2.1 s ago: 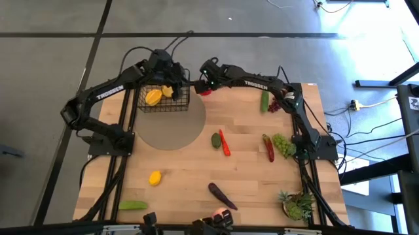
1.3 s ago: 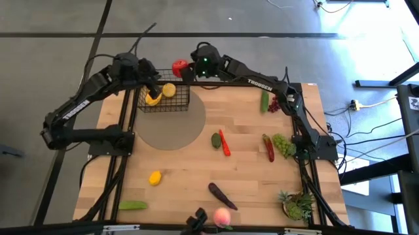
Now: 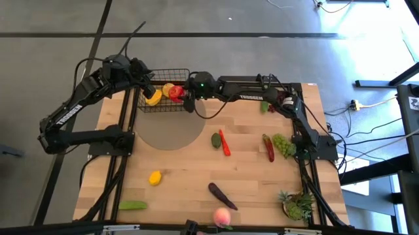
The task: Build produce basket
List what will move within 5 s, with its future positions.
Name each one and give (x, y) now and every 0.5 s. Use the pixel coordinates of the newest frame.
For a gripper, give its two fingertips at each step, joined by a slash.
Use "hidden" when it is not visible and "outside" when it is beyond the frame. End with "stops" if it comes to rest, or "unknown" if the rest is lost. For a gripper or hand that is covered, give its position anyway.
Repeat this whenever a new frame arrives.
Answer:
red pomegranate: (176, 94) (175, 97) (176, 95) (168, 101) stops
robot's left gripper: (152, 70)/(154, 73) (152, 70)/(154, 73) (151, 73)/(153, 76) (151, 73)/(153, 76) (151, 74)/(153, 77) (147, 97)/(149, 100) (134, 116)/(136, 117) (144, 119)/(146, 121) (150, 139)/(152, 140) (156, 158)/(158, 160) (153, 166)/(155, 167)
robot's right gripper: (178, 97)/(181, 89) (177, 101)/(180, 93) (178, 98)/(182, 90) (176, 104)/(179, 95) (174, 98)/(176, 88) (188, 97)/(189, 87) (210, 103)/(211, 92) (227, 107)/(225, 96) (235, 102)/(234, 91) (238, 102)/(235, 90) (237, 106)/(233, 94)

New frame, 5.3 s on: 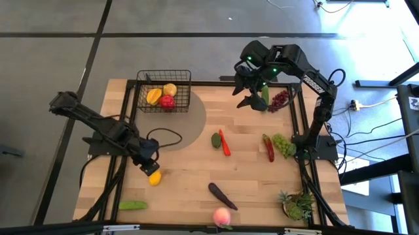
robot's left gripper: (150, 170)/(152, 172) (150, 176)/(153, 178) (153, 174)/(156, 177) (154, 173)/(158, 175) (152, 170)/(159, 175) (152, 171)/(160, 176) (155, 174)/(163, 180) (153, 176)/(162, 181) (155, 177)/(160, 180) (162, 162)/(167, 164) (172, 118)/(176, 120)
robot's right gripper: (237, 107)/(233, 96) (237, 107)/(233, 96) (234, 105)/(230, 93) (230, 103)/(226, 91) stops

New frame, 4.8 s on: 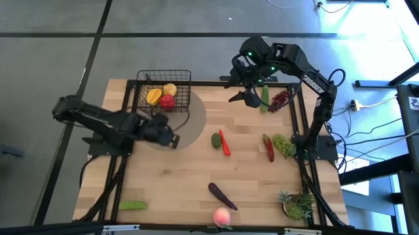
robot's left gripper: (170, 134)/(174, 136) (170, 93)/(175, 96) (171, 72)/(175, 74) (179, 78)/(183, 79) (177, 80)/(182, 82) (175, 80)/(180, 83) (177, 80)/(182, 83) stops
robot's right gripper: (229, 101)/(225, 89) (229, 101)/(225, 89) (224, 97)/(221, 85) (225, 91)/(223, 79) (226, 90)/(223, 78) (226, 90)/(223, 78) (226, 90)/(223, 78) (226, 90)/(223, 78) (225, 86)/(224, 73) stops

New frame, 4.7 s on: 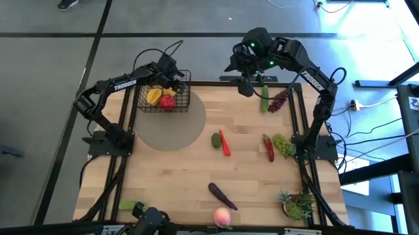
robot's left gripper: (175, 83)/(180, 85) (177, 83)/(182, 87) (176, 83)/(182, 88) (172, 83)/(178, 89) (176, 97)/(179, 105) (173, 102)/(178, 108) (166, 102)/(170, 109) (153, 104)/(157, 112) (154, 107)/(156, 116) stops
robot's right gripper: (225, 85)/(225, 72) (225, 85)/(225, 72) (225, 85)/(225, 72) (225, 85)/(225, 72) (224, 83)/(223, 71) (222, 83)/(225, 75) (221, 96)/(227, 90) (215, 121)/(224, 116) (225, 160)/(229, 151) (233, 196)/(240, 186) (222, 219)/(232, 210)

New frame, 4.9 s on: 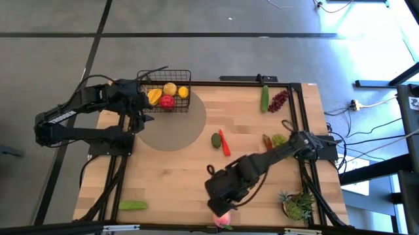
pink peach: (222, 217) (222, 217) (222, 217) (222, 217) (222, 217) (222, 217) (219, 215) (212, 207) (206, 200) (196, 170) (190, 139)
robot's right gripper: (224, 211)/(234, 203) (224, 232)/(234, 223) (223, 231)/(233, 223) (225, 234)/(235, 225) (224, 234)/(233, 225) (223, 233)/(231, 226) (224, 231)/(229, 226) (219, 219)/(220, 219) (208, 205)/(208, 205) (196, 174)/(196, 174) (193, 146)/(193, 146)

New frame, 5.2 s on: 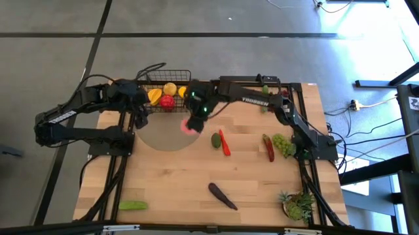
pink peach: (189, 127) (184, 111) (178, 96) (178, 95) (179, 97) (178, 98) (180, 102) stops
robot's left gripper: (151, 102)/(154, 111) (154, 97)/(158, 106) (154, 94)/(160, 102) (152, 91)/(158, 99) (152, 91)/(158, 99) (152, 91)/(158, 99) (151, 92)/(157, 100) (151, 92)/(157, 100) (146, 100)/(152, 107) (142, 109)/(149, 114) (141, 112)/(147, 119)
robot's right gripper: (189, 129)/(189, 129) (176, 89)/(176, 89) (176, 93)/(176, 93) (177, 99)/(177, 99) (176, 98)/(176, 98) (176, 98)/(176, 98) (173, 96)/(174, 96) (172, 92)/(173, 91) (179, 87)/(180, 84) (200, 92)/(200, 89) (225, 106)/(227, 104)

